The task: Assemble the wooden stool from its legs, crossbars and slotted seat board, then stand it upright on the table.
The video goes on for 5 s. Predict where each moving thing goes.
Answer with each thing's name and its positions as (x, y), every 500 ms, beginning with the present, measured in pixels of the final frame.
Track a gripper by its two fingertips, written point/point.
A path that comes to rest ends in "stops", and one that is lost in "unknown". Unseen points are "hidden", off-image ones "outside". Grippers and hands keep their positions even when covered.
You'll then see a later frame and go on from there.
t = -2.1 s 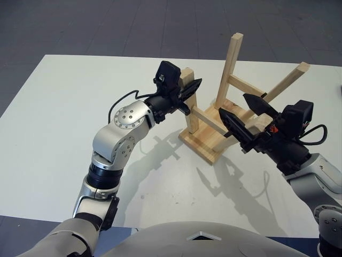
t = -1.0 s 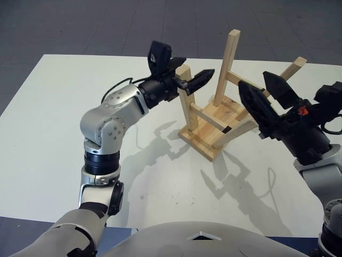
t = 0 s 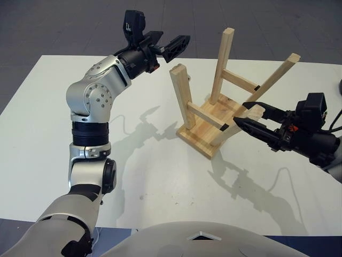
wooden stool: (220, 102) (196, 101) (200, 97) (200, 97) (200, 97) (200, 97) (201, 96) (203, 96) (202, 96) (196, 96) (186, 96)
left gripper: (164, 32)/(190, 36) (165, 33)/(189, 39) (169, 45)/(192, 49) (168, 0)/(205, 2) (183, 29)/(204, 31) (186, 16)/(192, 16) (177, 27)/(179, 27) (160, 38)/(162, 37) (142, 90)/(143, 91) (161, 58)/(164, 59) (127, 32)/(139, 32)
right gripper: (234, 118)/(243, 104) (221, 127)/(225, 108) (227, 103)/(242, 76) (268, 27)/(296, 29) (252, 47)/(269, 47) (278, 13)/(283, 12) (280, 18)/(283, 18) (305, 20)/(309, 20) (296, 98)/(298, 98) (247, 89)/(250, 88) (230, 86)/(238, 81)

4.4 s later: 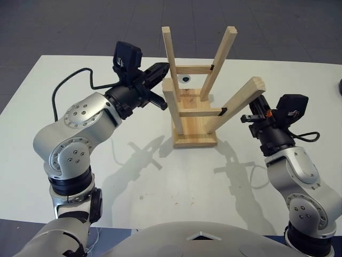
wooden stool: (198, 96) (188, 96) (179, 96) (174, 97) (173, 98) (173, 98) (172, 99) (168, 103) (168, 102) (175, 94) (178, 90)
left gripper: (168, 63)/(169, 64) (133, 37)/(144, 37) (99, 11)/(120, 11) (90, 2)/(116, 2) (93, 3)/(123, 3) (85, 0)/(116, 0) outside outside (114, 120)/(129, 124) (138, 104)/(144, 106) (141, 80)/(143, 82)
right gripper: (251, 90)/(253, 89) (233, 87)/(241, 82) (216, 84)/(228, 75) (184, 100)/(200, 81) (177, 97)/(197, 75) (271, 17)/(300, 16) (226, 82)/(250, 66) (247, 95)/(274, 90) (259, 102)/(283, 103) (258, 100)/(269, 100) (245, 91)/(248, 91)

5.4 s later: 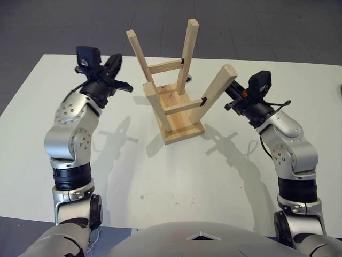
wooden stool: (177, 92) (175, 92) (170, 93) (170, 94) (169, 94) (165, 94) (162, 94) (169, 95) (173, 106) (174, 113) (174, 113)
left gripper: (119, 54)/(121, 55) (125, 72)/(126, 73) (128, 77)/(129, 78) (128, 88)/(130, 89) (127, 95)/(129, 96) (123, 91)/(126, 92) (116, 81)/(119, 82) (126, 81)/(136, 82) (159, 80)/(176, 94) outside (111, 34)/(136, 39)
right gripper: (221, 78)/(223, 77) (231, 86)/(233, 85) (220, 73)/(222, 72) (244, 81)/(246, 80) (213, 93)/(215, 92) (210, 93)/(212, 92) (208, 79)/(211, 78) (223, 75)/(232, 73) (247, 70)/(270, 67) (267, 58)/(303, 58) (252, 78)/(289, 76)

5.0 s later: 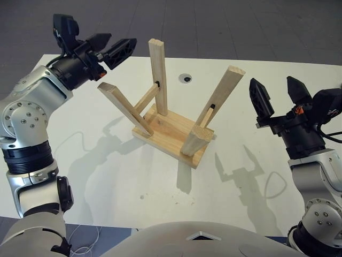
wooden stool: (174, 113) (174, 113) (180, 114) (183, 114) (183, 114) (183, 114) (184, 114) (191, 114) (199, 112) (204, 110) (204, 111)
left gripper: (111, 34)/(136, 39) (103, 4)/(129, 3) (119, 47)/(143, 53) (94, 0)/(120, 0) (94, 91)/(97, 92) (145, 116)/(156, 133) (152, 127)/(163, 146) (154, 133)/(160, 147) (162, 135)/(164, 141) (165, 131)/(166, 136) (164, 122)/(166, 132)
right gripper: (252, 78)/(289, 76) (250, 79)/(286, 76) (244, 83)/(280, 78) (238, 110)/(258, 88) (225, 156)/(242, 135) (221, 157)/(237, 137) (219, 156)/(235, 138) (222, 157)/(237, 141) (217, 155)/(233, 142) (214, 151)/(230, 142) (216, 147)/(230, 140)

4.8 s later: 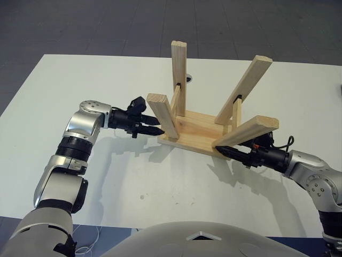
wooden stool: (205, 110) (204, 112) (204, 113) (200, 118) (200, 121) (200, 123) (201, 123) (202, 122) (205, 115) (211, 96) (211, 81)
left gripper: (162, 123)/(165, 132) (167, 122)/(169, 131) (171, 120)/(174, 130) (161, 110)/(163, 121) (152, 97)/(152, 112) (146, 94)/(146, 114) (157, 123)/(158, 148) (163, 124)/(163, 140) (160, 117)/(161, 128) (163, 94)/(167, 95) (167, 78)/(173, 66)
right gripper: (215, 147)/(230, 140) (218, 146)/(230, 139) (221, 144)/(231, 138) (225, 146)/(238, 137) (231, 155)/(248, 139) (234, 165)/(253, 143) (224, 169)/(239, 150) (217, 165)/(230, 154) (221, 157)/(233, 149) (242, 119)/(246, 122) (264, 85)/(258, 99)

